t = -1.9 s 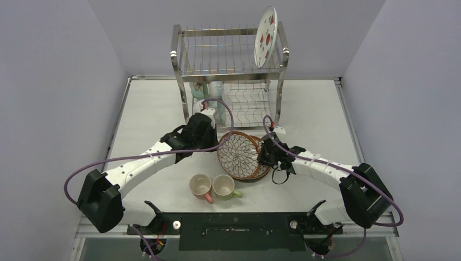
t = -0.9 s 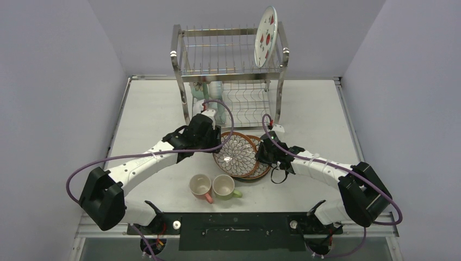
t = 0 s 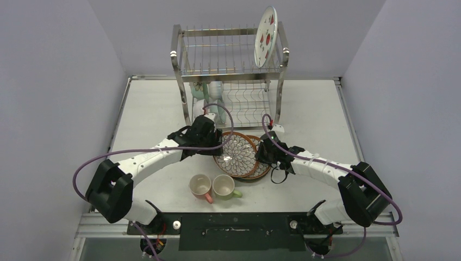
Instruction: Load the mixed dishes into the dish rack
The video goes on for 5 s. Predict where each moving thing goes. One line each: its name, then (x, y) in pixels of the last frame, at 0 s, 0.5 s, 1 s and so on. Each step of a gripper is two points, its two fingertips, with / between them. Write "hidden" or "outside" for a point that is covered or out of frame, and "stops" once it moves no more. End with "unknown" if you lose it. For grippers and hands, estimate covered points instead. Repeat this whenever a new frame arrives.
large brown-rimmed petal plate: (236, 154) (236, 154) (235, 154) (236, 148) (237, 143) (239, 139) (238, 137) (238, 135) (236, 137) (237, 135) (243, 120)
robot's left gripper: (211, 150)/(221, 151) (215, 153)/(221, 152) (217, 151)/(218, 151) (216, 152)/(217, 152) (219, 144)/(220, 143) (221, 139)/(222, 138) (220, 137)/(221, 137) (219, 135)/(220, 134) (217, 135)/(221, 133) (204, 129)/(216, 128) (175, 124)/(196, 124)
robot's right gripper: (256, 156)/(259, 157) (256, 156)/(259, 157) (256, 156)/(258, 156) (256, 156)/(263, 158) (256, 147)/(271, 151) (252, 144)/(266, 148) (249, 142)/(255, 144) (253, 141)/(255, 142) (252, 141)/(255, 141) (255, 136)/(257, 136) (261, 115)/(264, 115)

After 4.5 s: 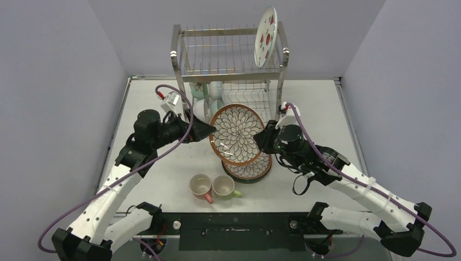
large brown-rimmed petal plate: (237, 134) (243, 119) (250, 104) (255, 97) (260, 97) (262, 97) (266, 93) (267, 70) (261, 45) (254, 33) (248, 29)
robot's left gripper: (203, 129)/(215, 128) (174, 124)/(195, 124) (170, 123)/(190, 120) (177, 117)/(190, 114) (182, 113)/(188, 111) (184, 114)/(189, 113) (185, 115)/(188, 114) (187, 122)/(192, 121) (188, 125)/(193, 124) (178, 135)/(196, 130) (167, 130)/(187, 127)
robot's right gripper: (255, 136)/(258, 136) (262, 114)/(265, 114) (271, 102)/(274, 102) (276, 102)/(280, 102) (281, 101)/(285, 101) (282, 102)/(286, 102) (287, 99)/(290, 99) (288, 77)/(292, 77) (279, 53)/(283, 54) (273, 42)/(277, 42) (264, 37)/(268, 38)

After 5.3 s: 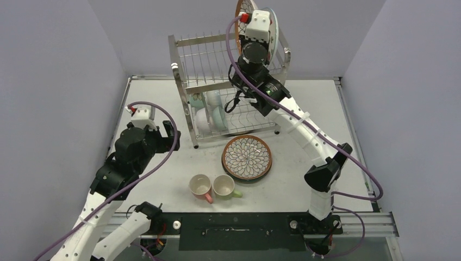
large brown-rimmed petal plate: (246, 30) (246, 33) (246, 35) (245, 38) stops
robot's left gripper: (157, 132)/(179, 132) (152, 139)/(174, 140) (152, 139)/(174, 140) (152, 139)/(174, 140) (152, 140)/(174, 141) (152, 140)/(174, 141) (152, 140)/(174, 141) (152, 140)/(174, 141) (152, 140)/(175, 141) (157, 141)/(178, 142) (176, 148)/(194, 149)
robot's right gripper: (261, 37)/(265, 38) (257, 40)/(260, 41) (259, 38)/(262, 39) (254, 43)/(258, 44) (254, 45)/(257, 45) (242, 45)/(258, 46) (244, 39)/(271, 43) (263, 51)/(293, 55) (270, 110)/(294, 108) (275, 156)/(289, 156) (268, 161)/(276, 162)

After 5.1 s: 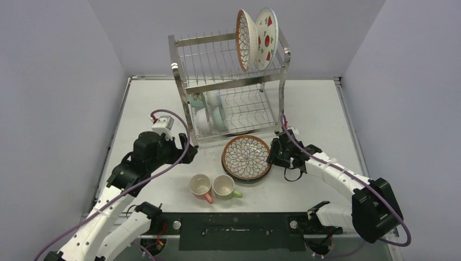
brown-rimmed petal plate: (246, 157) (246, 157) (246, 157) (252, 158) (258, 160) (260, 160) stops
robot's left gripper: (178, 149)/(196, 150) (191, 148)/(207, 147) (198, 146)/(214, 144) (210, 150)/(222, 149) (228, 148)/(235, 148) (234, 154)/(239, 154) (235, 159)/(239, 160) stops
robot's right gripper: (268, 161)/(275, 162) (266, 159)/(271, 160) (268, 160)/(270, 160) (276, 158)/(278, 159) (281, 160)/(283, 161) (282, 160)/(284, 161) (283, 160)/(285, 160) (283, 160)/(286, 160) (279, 163)/(287, 166) (276, 162)/(279, 164) (277, 164)/(280, 165)

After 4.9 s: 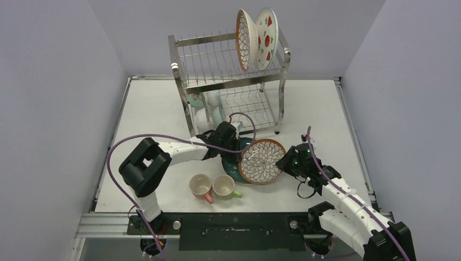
brown-rimmed petal plate: (262, 162) (269, 159) (273, 144) (272, 115) (261, 71) (240, 55) (218, 40) (217, 30) (220, 33) (223, 36) (227, 38)
robot's left gripper: (239, 159)/(241, 159) (233, 150)/(241, 152) (220, 143)/(236, 148) (194, 138)/(214, 147) (172, 138)/(195, 147) (159, 139)/(184, 146) stops
robot's right gripper: (277, 164)/(280, 165) (284, 162)/(287, 163) (291, 146)/(294, 147) (290, 116)/(293, 116) (282, 71)/(285, 71) (245, 55)/(249, 55) (233, 41)/(237, 41) (234, 31)/(238, 32) (232, 37)/(236, 38) (237, 34)/(241, 35) (236, 38)/(240, 38)

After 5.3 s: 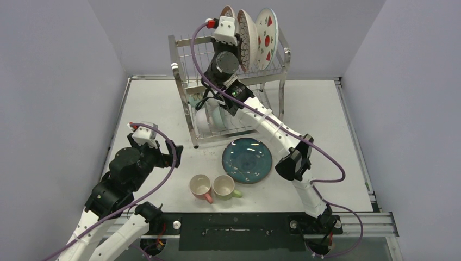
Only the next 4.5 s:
robot's left gripper: (158, 141)/(182, 145) (157, 141)/(182, 145) (157, 141)/(182, 145) (158, 141)/(182, 145) (157, 141)/(182, 145) (157, 141)/(181, 145) (159, 141)/(183, 144) (168, 146)/(190, 145) (179, 141)/(196, 138) (185, 134)/(198, 131)
robot's right gripper: (238, 36)/(241, 37) (234, 32)/(238, 32) (232, 29)/(236, 28) (227, 32)/(231, 31) (214, 36)/(233, 33) (216, 32)/(246, 29) (245, 56)/(276, 54) (266, 104)/(291, 102) (263, 145)/(282, 142) (267, 159)/(281, 160)

